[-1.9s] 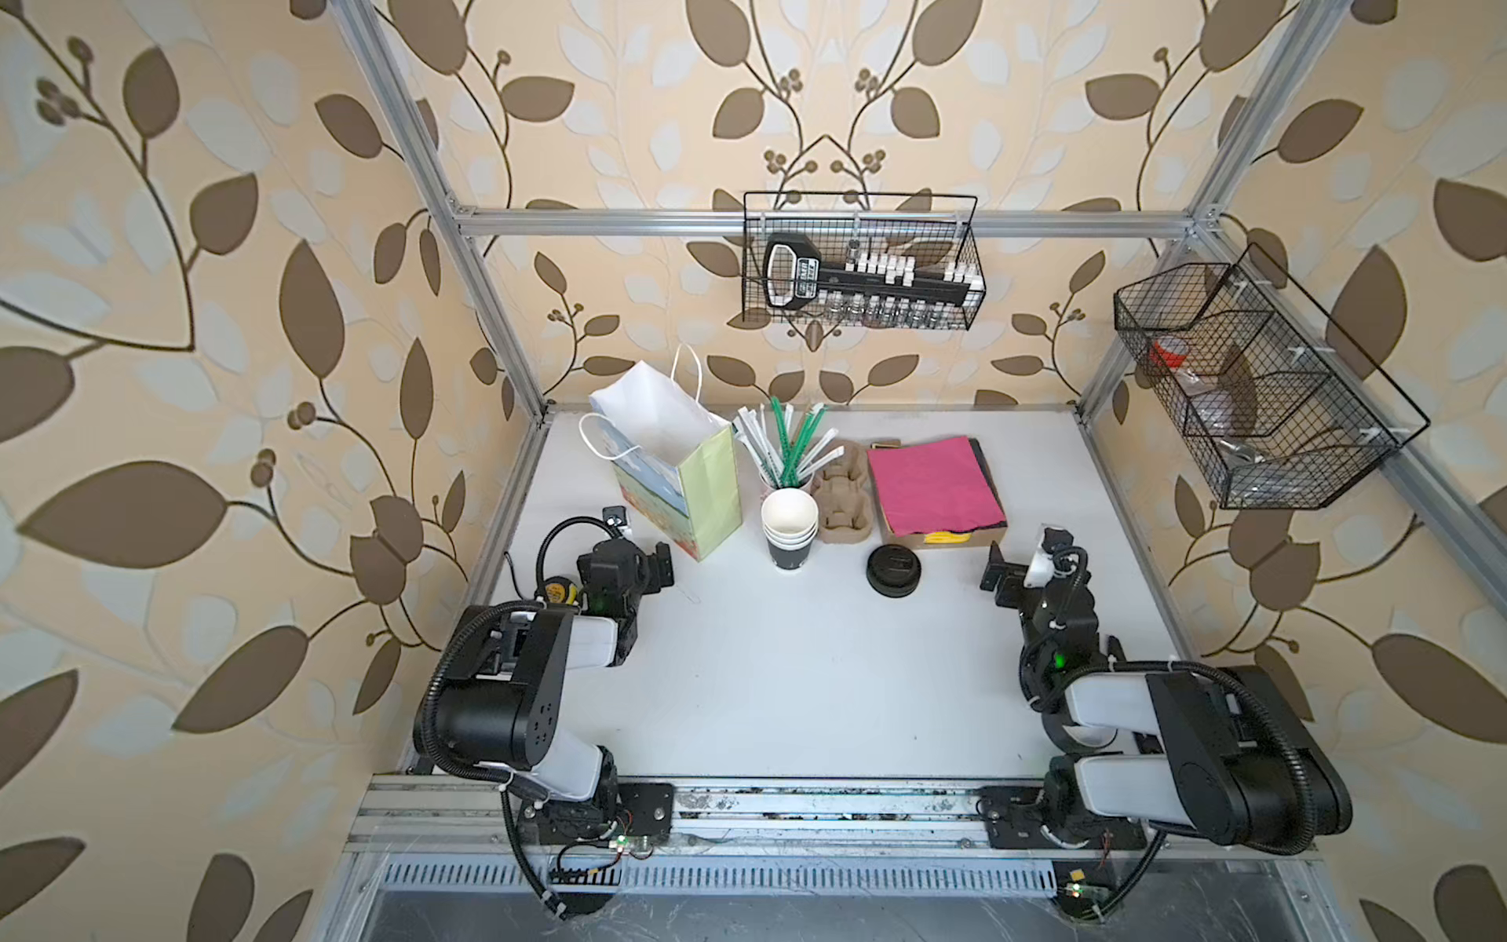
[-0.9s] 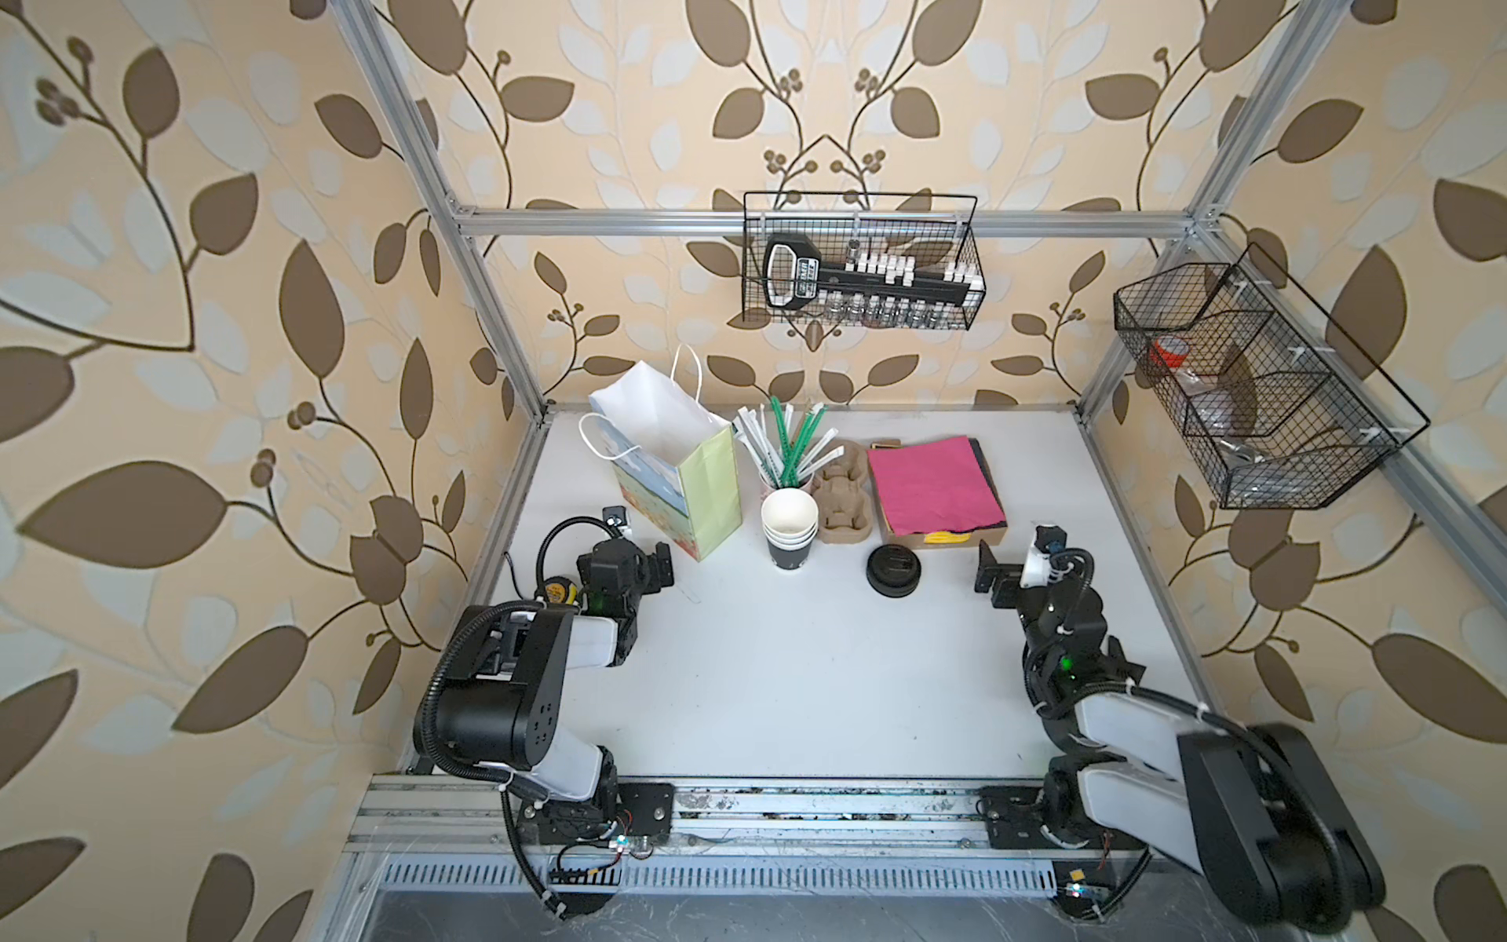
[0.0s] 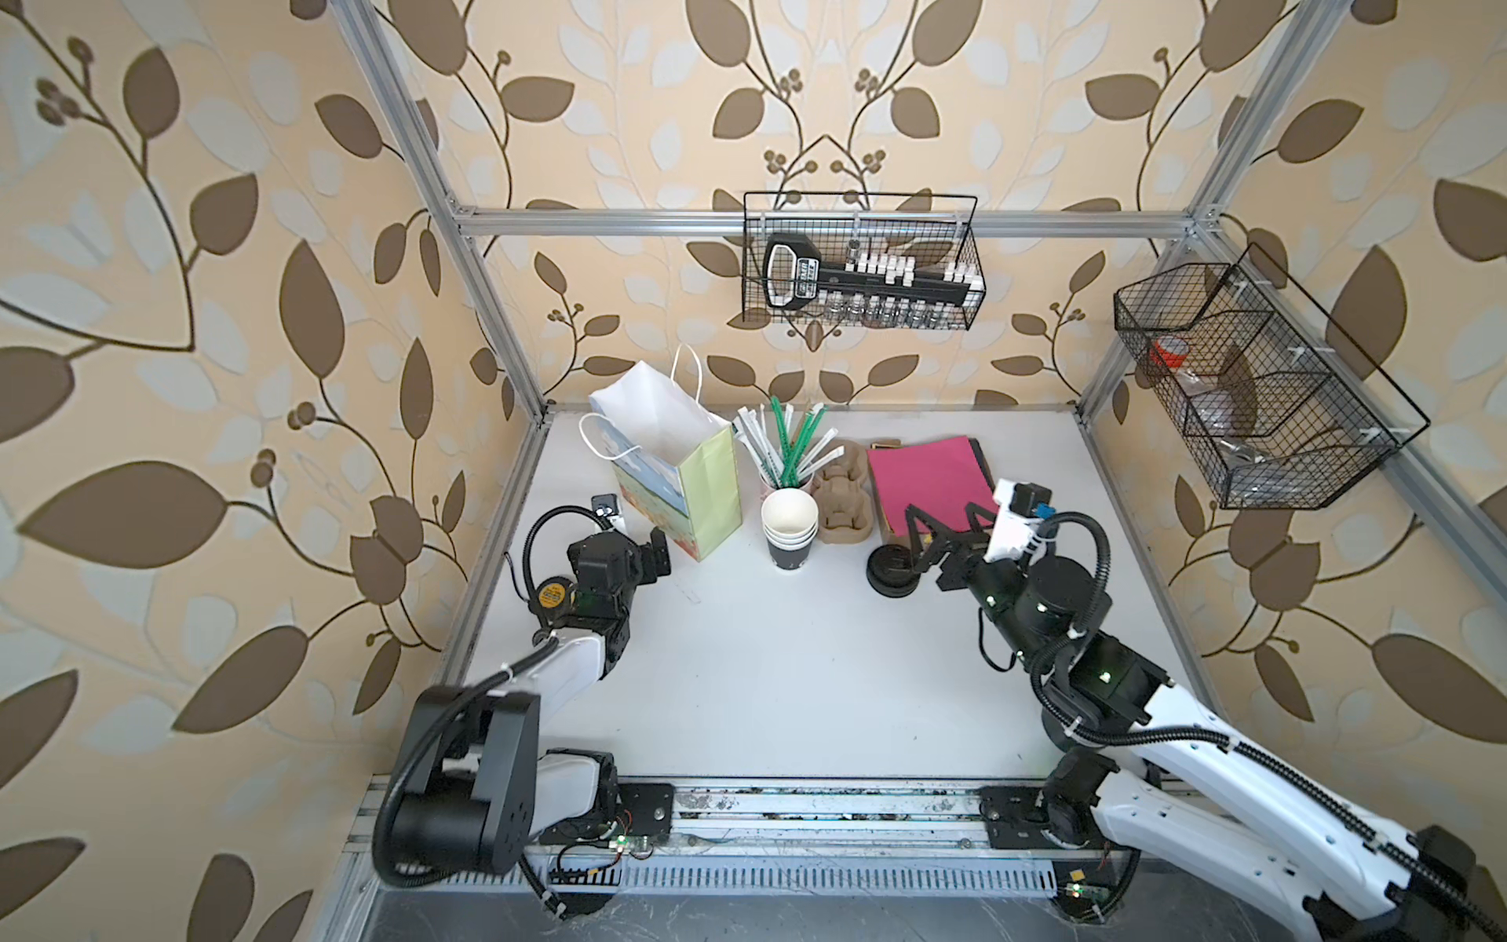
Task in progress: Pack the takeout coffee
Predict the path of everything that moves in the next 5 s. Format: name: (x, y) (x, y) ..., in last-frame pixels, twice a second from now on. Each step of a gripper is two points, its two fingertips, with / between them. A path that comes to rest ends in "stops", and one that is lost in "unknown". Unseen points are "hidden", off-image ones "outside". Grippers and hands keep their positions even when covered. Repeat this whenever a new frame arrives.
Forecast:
robot's left gripper: (598, 539)/(656, 531) (588, 529)/(642, 496) (597, 580)/(650, 544) (603, 597)/(659, 563) (602, 601)/(658, 567) (602, 601)/(658, 567) (604, 602)/(660, 567) (627, 606)/(680, 572) (695, 609)/(740, 572) (717, 590)/(755, 551) (723, 592)/(757, 552)
robot's right gripper: (912, 508)/(967, 507) (833, 490)/(892, 484) (798, 506)/(836, 500) (799, 497)/(825, 493) (801, 499)/(824, 496) (804, 501)/(817, 499) (808, 496)/(810, 496) (810, 503)/(812, 503) (810, 492)/(812, 492) (809, 504)/(811, 504) (809, 515)/(810, 515)

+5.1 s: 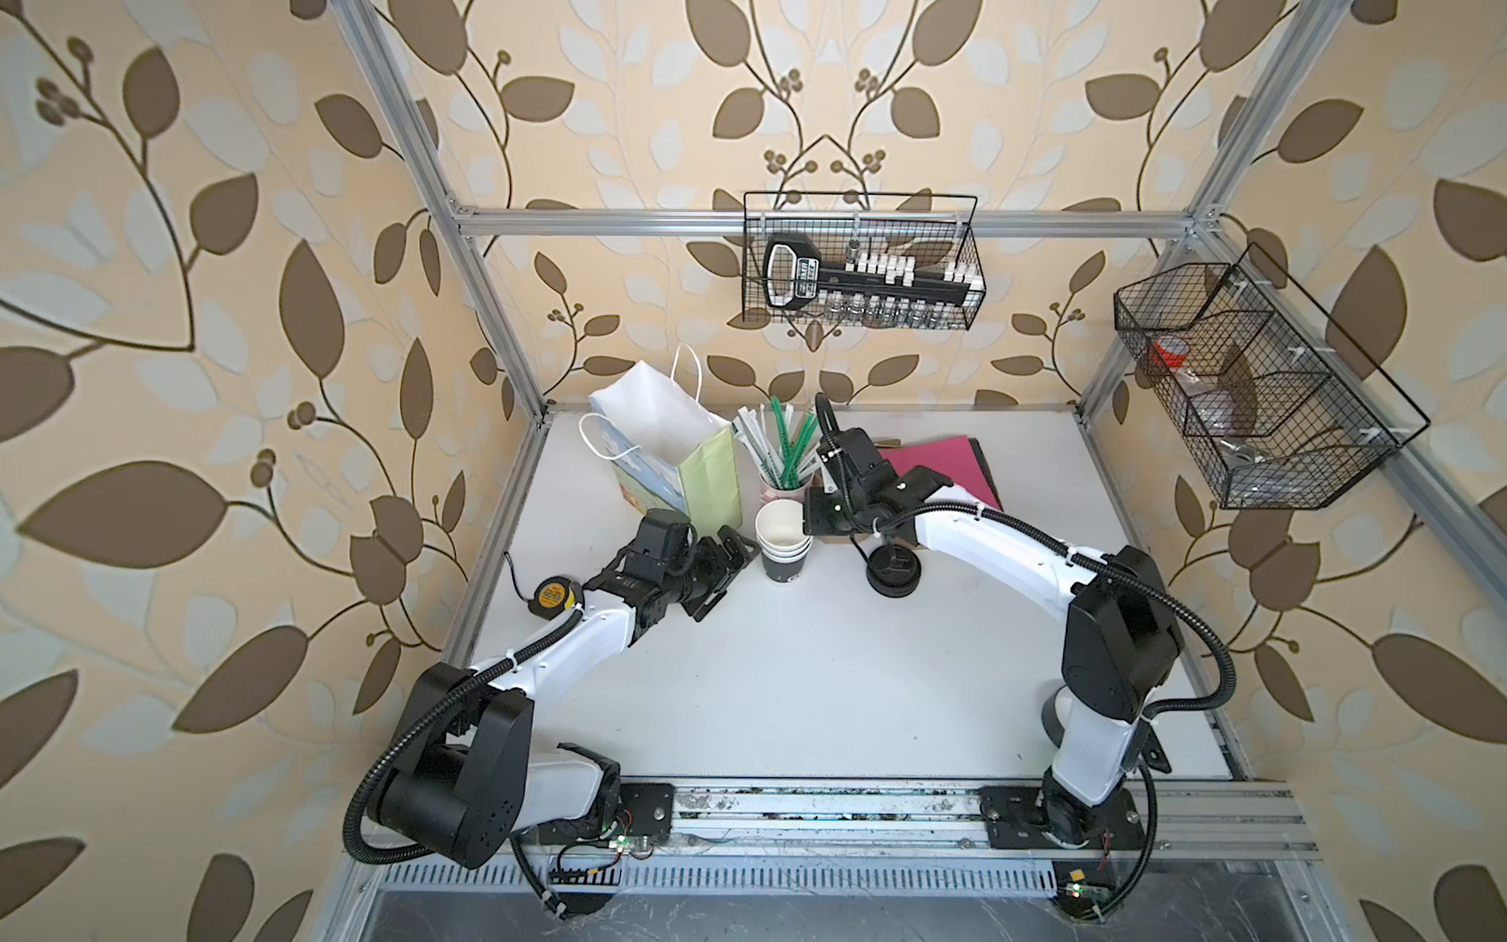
robot's left gripper: (726, 588)/(759, 548) (730, 587)/(762, 547) (732, 585)/(763, 546) (730, 589)/(763, 549) (718, 563)/(754, 524) (720, 558)/(754, 530) (739, 552)/(754, 543) (746, 547)/(756, 542) stops
robot's right gripper: (808, 515)/(810, 515) (806, 516)/(808, 516) (806, 513)/(807, 513) (805, 512)/(806, 512) (808, 511)/(809, 512) (804, 523)/(805, 523) (801, 523)/(802, 523) (799, 527)/(800, 527) (795, 528)/(797, 528) (807, 508)/(835, 513) (813, 527)/(837, 539)

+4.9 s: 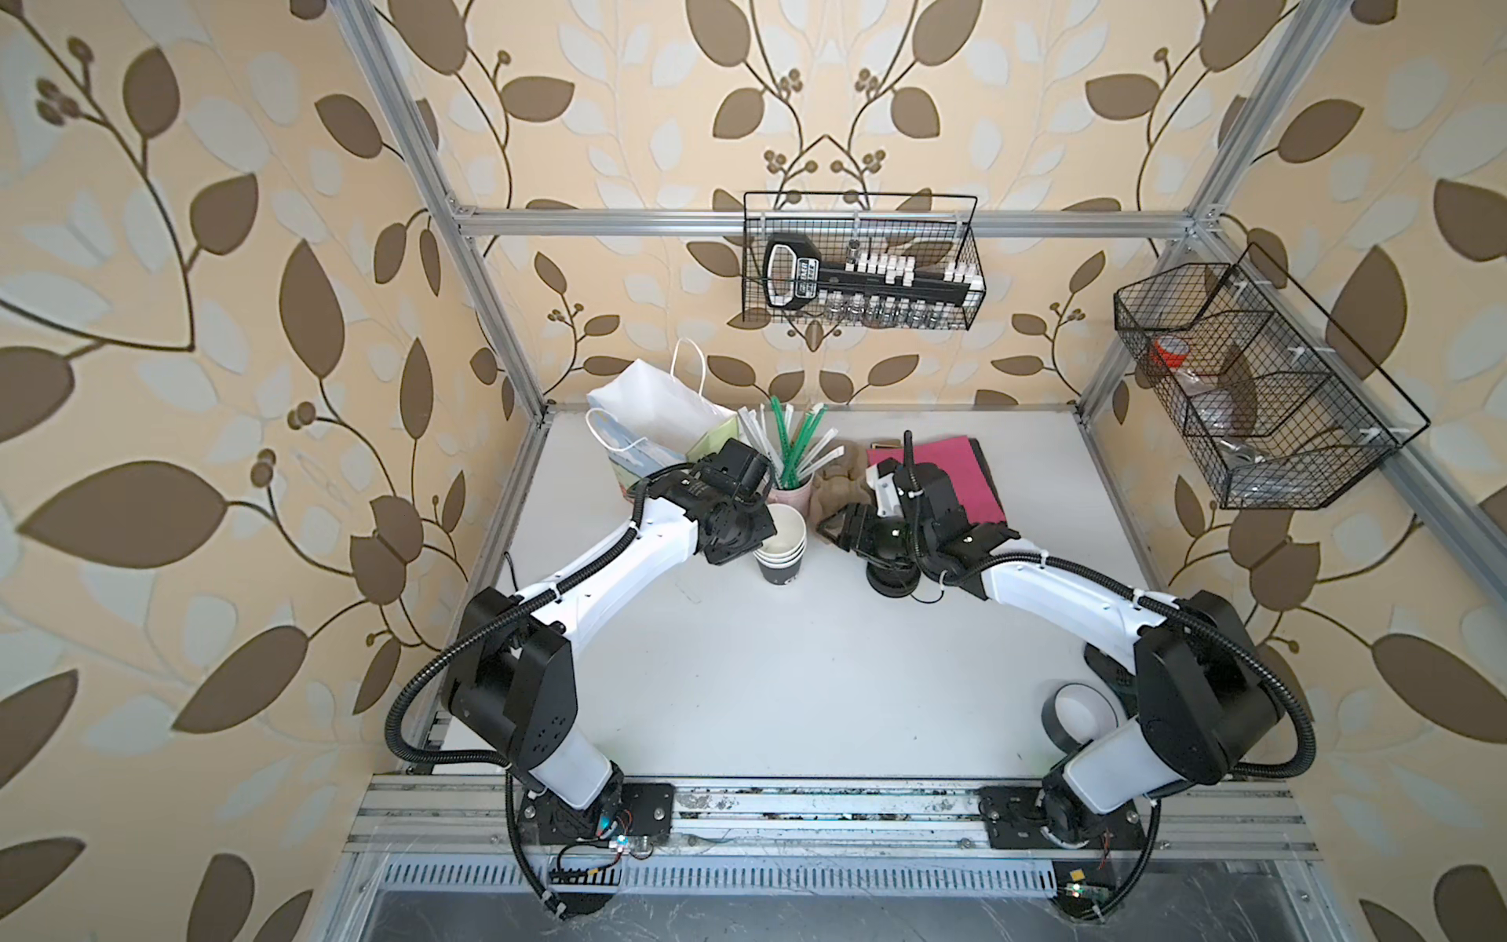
green paper cup: (779, 535) (779, 535) (779, 536) (779, 537) (779, 537) (779, 537) (777, 532) (777, 530) (786, 516) (794, 502) (794, 486)
robot's left gripper: (753, 538)/(755, 537) (755, 541)/(757, 540) (754, 541)/(755, 540) (753, 541)/(755, 540) (753, 542)/(755, 541) (753, 542)/(755, 541) (755, 540)/(756, 539) (757, 539)/(758, 538) (759, 530)/(761, 529) (768, 507)/(769, 506) (768, 495)/(769, 494)

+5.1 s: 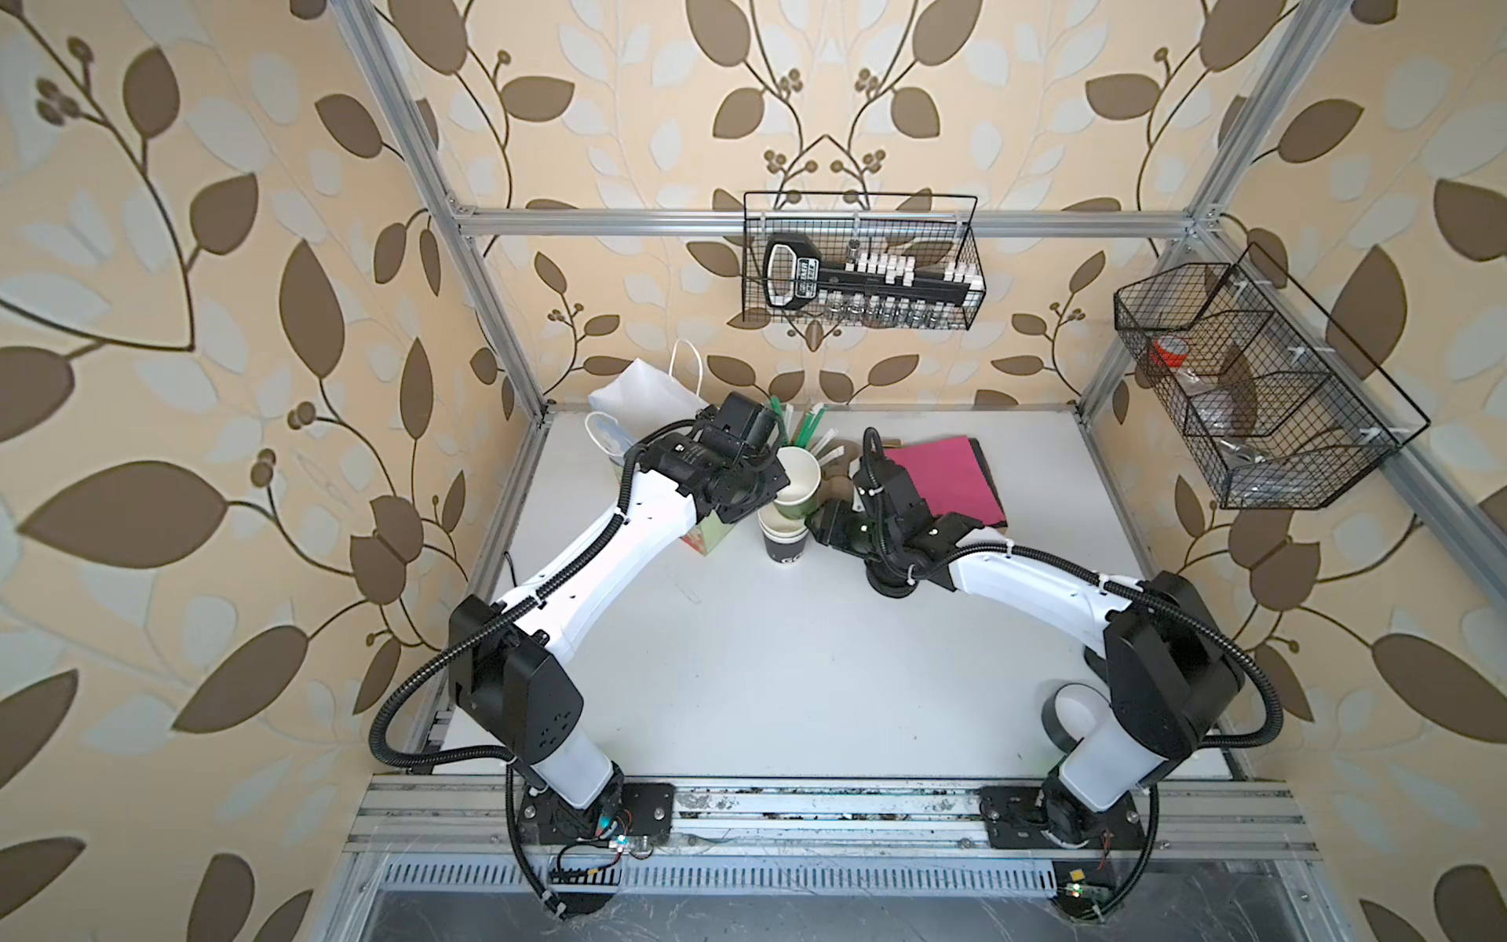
green paper cup: (794, 483) (787, 499) (795, 583) (805, 633) stops
robot's left gripper: (766, 489)/(768, 488) (757, 502)/(758, 501) (762, 609)/(764, 609) (777, 628)/(779, 628) (788, 627)/(790, 626) (780, 614)/(811, 611) (719, 563)/(789, 561) (620, 559)/(697, 563) (601, 563)/(679, 565) stops
robot's right gripper: (808, 520)/(833, 529) (834, 505)/(872, 515) (862, 547)/(919, 550) (866, 568)/(922, 567) stops

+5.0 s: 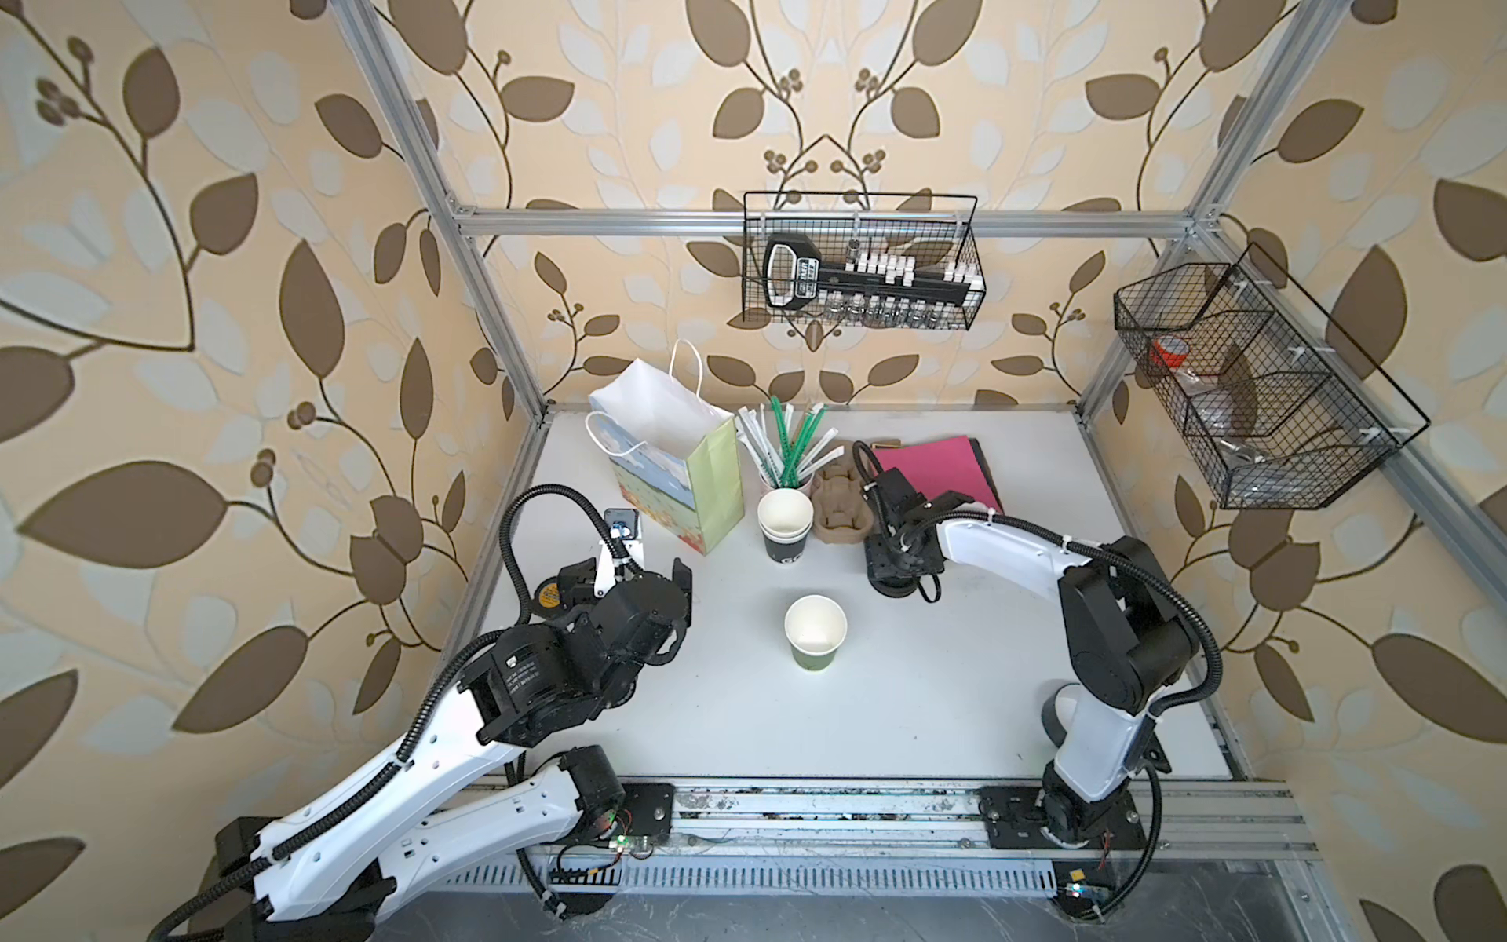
black cup lid: (892, 568) (888, 568) (888, 568) (888, 568) (887, 568) (885, 567) (882, 565) (862, 577) (843, 589) (820, 622) (814, 622)
robot's right gripper: (877, 566)/(916, 562) (875, 561)/(913, 557) (867, 572)/(914, 565) (871, 580)/(917, 571) (867, 570)/(910, 562) (866, 571)/(908, 563) (868, 564)/(905, 557) (868, 557)/(907, 550) (832, 602)/(870, 586) (808, 632)/(843, 613) (798, 631)/(834, 610)

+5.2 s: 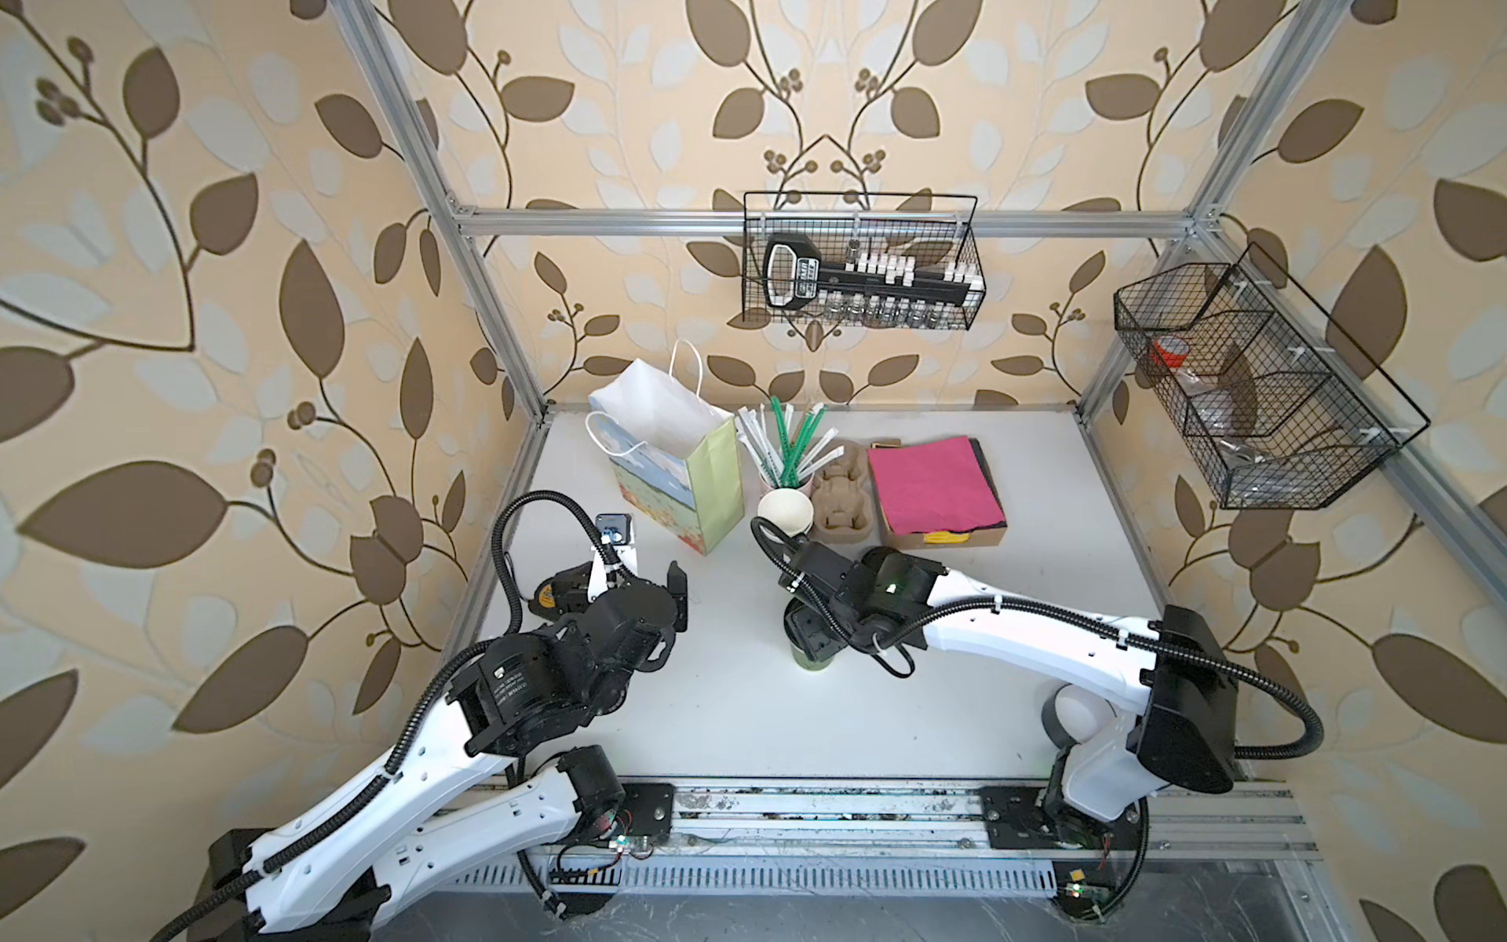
robot's left gripper: (597, 566)/(675, 568) (598, 566)/(675, 567) (598, 566)/(675, 567) (599, 567)/(676, 568) (602, 568)/(678, 569) (605, 568)/(681, 570) (623, 572)/(697, 577) (700, 613)/(764, 607) (718, 622)/(778, 607) (728, 625)/(786, 605) (732, 627)/(789, 607)

